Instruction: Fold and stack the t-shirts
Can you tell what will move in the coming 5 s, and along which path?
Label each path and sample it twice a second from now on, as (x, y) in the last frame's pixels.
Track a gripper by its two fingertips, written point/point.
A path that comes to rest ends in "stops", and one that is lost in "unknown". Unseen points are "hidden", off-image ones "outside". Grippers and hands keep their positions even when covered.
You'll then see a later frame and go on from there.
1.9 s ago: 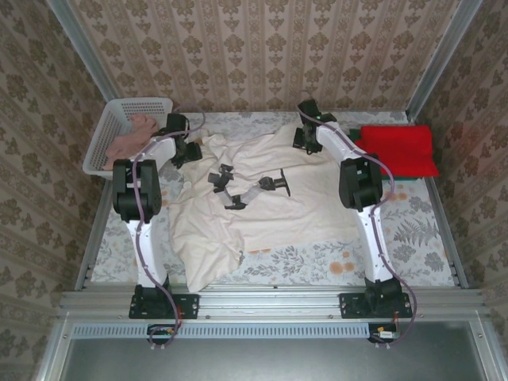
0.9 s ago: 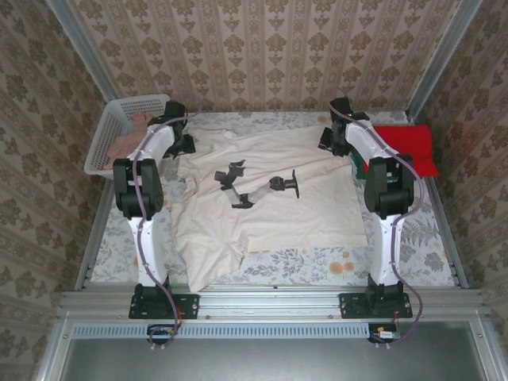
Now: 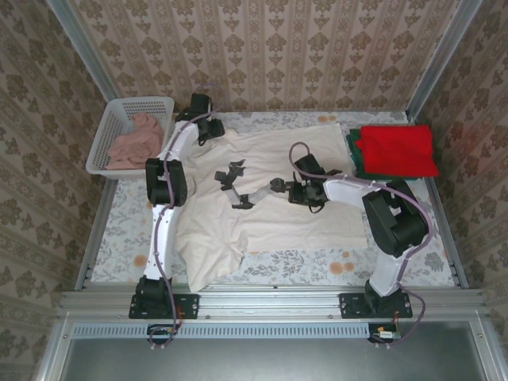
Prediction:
robot's left gripper: (209, 135)/(220, 132) (215, 125)/(227, 122) (170, 126)/(198, 121) (184, 183)/(210, 178) (190, 171)/(214, 166) (179, 173)/(204, 167) (187, 242)/(215, 240) (181, 282)/(195, 279) (187, 289)/(192, 287) (199, 263)/(200, 263) (192, 237)/(192, 237)
robot's right gripper: (293, 198)/(304, 200) (299, 214)/(312, 215) (298, 198)/(313, 200) (294, 190)/(309, 192) (307, 214)/(324, 216) (315, 220)/(337, 224) (339, 231)/(364, 245) (336, 236)/(363, 248) (337, 237)/(364, 248) (339, 244)/(366, 255) (338, 245)/(360, 256)

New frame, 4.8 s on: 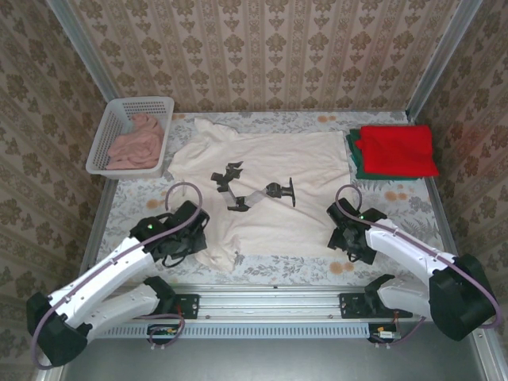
cream t-shirt with robot print: (260, 196) (260, 195) (260, 194) (260, 194) (261, 195) (262, 192) (260, 184) (260, 178) (260, 176) stops
robot's left gripper: (196, 243)/(196, 242) (189, 232)/(189, 232) (191, 228)/(192, 228) (195, 226)/(195, 226) (202, 225)/(202, 225) (196, 221)/(196, 221) (197, 191)/(198, 191) (194, 168)/(194, 168) (190, 169)/(190, 169) (183, 167)/(183, 167) (179, 170)/(180, 170)
robot's right gripper: (339, 245)/(363, 255) (339, 245)/(360, 256) (333, 240)/(353, 251) (339, 244)/(356, 258) (347, 248)/(359, 262) (350, 240)/(351, 240) (357, 213)/(358, 213) (341, 188)/(342, 188) (341, 180)/(341, 180) (346, 182)/(348, 183) (350, 178)/(351, 179)

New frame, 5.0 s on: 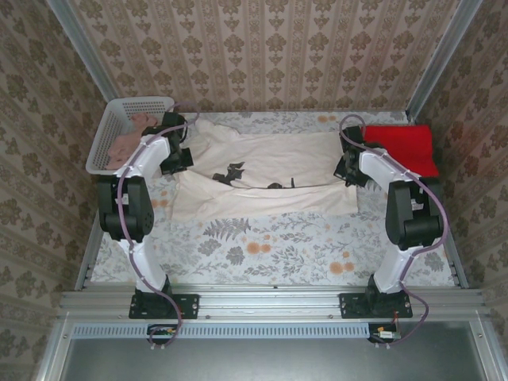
robot's left gripper: (179, 170)/(180, 170) (181, 154)/(182, 154) (174, 161)/(191, 158) (170, 214)/(187, 209) (176, 208)/(177, 208) (172, 218)/(174, 217) (159, 213)/(174, 207) (164, 215)/(172, 213) (164, 212)/(171, 209) (166, 213)/(169, 213) (165, 210)/(165, 210)
robot's right gripper: (350, 178)/(351, 179) (343, 172)/(351, 176) (320, 183)/(335, 187) (332, 207)/(348, 211) (341, 207)/(345, 208) (345, 216)/(351, 219) (341, 205)/(353, 210) (345, 208)/(350, 209) (343, 206)/(354, 209) (347, 210)/(349, 211) (348, 209)/(351, 209)

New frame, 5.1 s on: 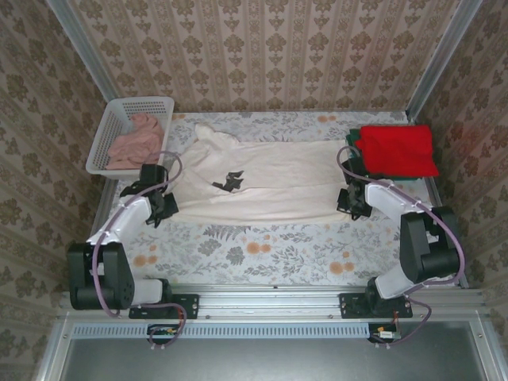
robot's left gripper: (164, 212)/(165, 212) (163, 223)/(164, 223) (158, 225)/(166, 221) (172, 199)/(188, 194) (203, 202)/(213, 200) (212, 189)/(212, 189) (219, 173)/(224, 172) (196, 159)/(221, 156) (191, 135)/(212, 131) (199, 137)/(206, 135) (203, 137)/(203, 137)
robot's right gripper: (349, 209)/(351, 210) (350, 212)/(353, 213) (349, 216)/(356, 218) (332, 211)/(341, 214) (332, 214)/(340, 217) (332, 214)/(340, 216) (332, 214)/(341, 216) (328, 195)/(342, 198) (328, 149)/(343, 152) (329, 142)/(343, 145) (332, 149)/(339, 150)

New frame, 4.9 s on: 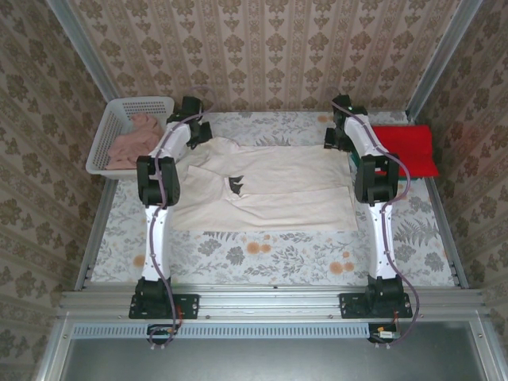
cream t-shirt with robot print: (257, 187) (257, 184) (257, 190) (258, 198) (259, 202) stops
robot's left gripper: (204, 138)/(204, 138) (197, 119)/(197, 119) (182, 142)/(182, 142) (178, 180)/(179, 180) (177, 196)/(177, 196) (168, 203)/(181, 197) (181, 184)/(197, 180) (164, 209)/(184, 202) (164, 216)/(170, 214) (162, 219)/(162, 218) (160, 228)/(170, 222)
robot's right gripper: (330, 148)/(341, 150) (334, 149)/(335, 150) (345, 151)/(346, 152) (340, 167)/(340, 168) (339, 175)/(341, 176) (338, 171)/(344, 174) (329, 175)/(336, 178) (337, 188)/(347, 191) (335, 209)/(347, 212) (338, 211)/(347, 214) (342, 214)/(347, 215)

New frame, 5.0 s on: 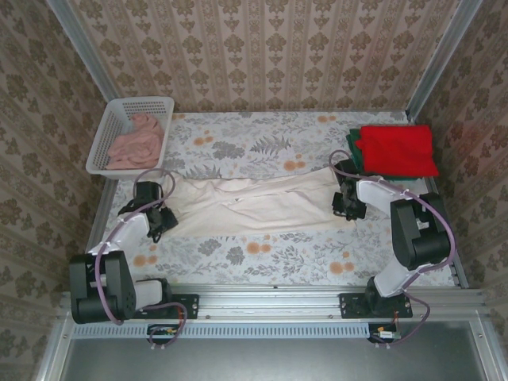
robot's left gripper: (161, 228)/(170, 222) (157, 226)/(169, 218) (164, 222)/(164, 222) (161, 218)/(161, 218) stops
robot's right gripper: (342, 214)/(347, 215) (347, 210)/(348, 210) (349, 226)/(350, 226) (348, 226)/(353, 227) (353, 224)/(354, 224) (347, 223)/(357, 227) (346, 216)/(352, 218) (347, 217)/(355, 219) (341, 197)/(349, 199) (339, 193)/(347, 195) (340, 193)/(344, 194)

